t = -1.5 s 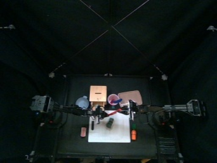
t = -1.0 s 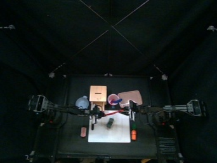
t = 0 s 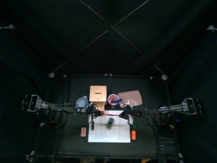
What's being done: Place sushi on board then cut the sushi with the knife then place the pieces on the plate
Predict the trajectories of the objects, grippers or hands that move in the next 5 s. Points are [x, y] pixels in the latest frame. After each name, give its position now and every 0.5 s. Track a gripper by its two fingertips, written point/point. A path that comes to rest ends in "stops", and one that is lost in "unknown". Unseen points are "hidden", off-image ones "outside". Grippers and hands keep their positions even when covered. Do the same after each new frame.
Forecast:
red knife: [111, 115] [112, 117] [114, 118] [115, 120] [114, 120] [114, 121] [113, 121] [113, 122] stops
robot's left gripper: [102, 113]/[102, 116] [105, 115]/[105, 117] [107, 116]/[107, 119] [107, 117]/[107, 119] [107, 117]/[107, 119] [107, 117]/[107, 119] [107, 117]/[107, 119] [107, 117]/[106, 119] [106, 119]/[105, 121] [105, 121]/[105, 123] [105, 121]/[104, 123]
robot's right gripper: [120, 119]/[120, 116] [122, 121]/[122, 118] [122, 123]/[122, 122] [122, 125]/[122, 124] [121, 126]/[121, 125] [121, 126]/[121, 125] [121, 126]/[121, 125] [121, 127]/[121, 126] [120, 128]/[120, 127] stops

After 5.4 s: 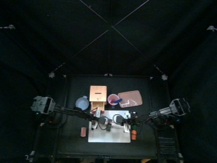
red knife: [113, 123] [112, 124] [112, 125] [111, 126] [111, 126] [111, 126] [110, 126] [110, 126] [110, 127] [110, 128] [109, 129]
robot's left gripper: [105, 121]/[105, 123] [105, 123]/[104, 125] [105, 124]/[104, 126] [105, 124]/[105, 127] [105, 124]/[104, 126] [105, 124]/[104, 126] [105, 124]/[104, 126] [105, 124]/[104, 126] [105, 124]/[104, 126] stops
robot's right gripper: [120, 126]/[120, 125] [120, 129]/[120, 128] [120, 131]/[120, 130] [120, 131]/[120, 130] [119, 130]/[119, 129] stops

